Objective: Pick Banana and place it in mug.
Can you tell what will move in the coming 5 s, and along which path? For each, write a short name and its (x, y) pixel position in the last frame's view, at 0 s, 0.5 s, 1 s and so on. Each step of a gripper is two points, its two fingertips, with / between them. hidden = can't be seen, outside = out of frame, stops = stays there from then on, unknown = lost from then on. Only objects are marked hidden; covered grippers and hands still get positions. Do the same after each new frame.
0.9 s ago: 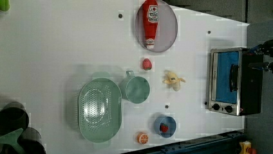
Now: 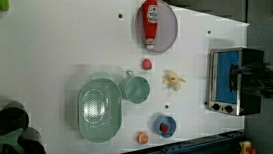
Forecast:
yellow peeled toy banana: (174, 80) (174, 80) (174, 80) (173, 81) (177, 81) (191, 80) (204, 80) (186, 87) (162, 93) (146, 92) (138, 89)
black robot gripper: (240, 88)/(232, 71) (192, 89)/(195, 81) (169, 86)/(177, 84) (168, 84)/(175, 83) (174, 84)/(178, 82) (188, 83)/(192, 82) (200, 83)/(203, 81) (181, 90)/(185, 88) (157, 96)/(161, 93) (149, 97)/(149, 91) (160, 97)/(149, 89)

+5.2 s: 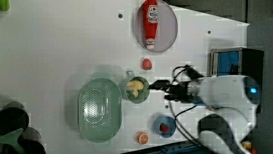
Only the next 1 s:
black robot gripper: (164, 97)/(148, 88) (207, 79)/(196, 63) outside

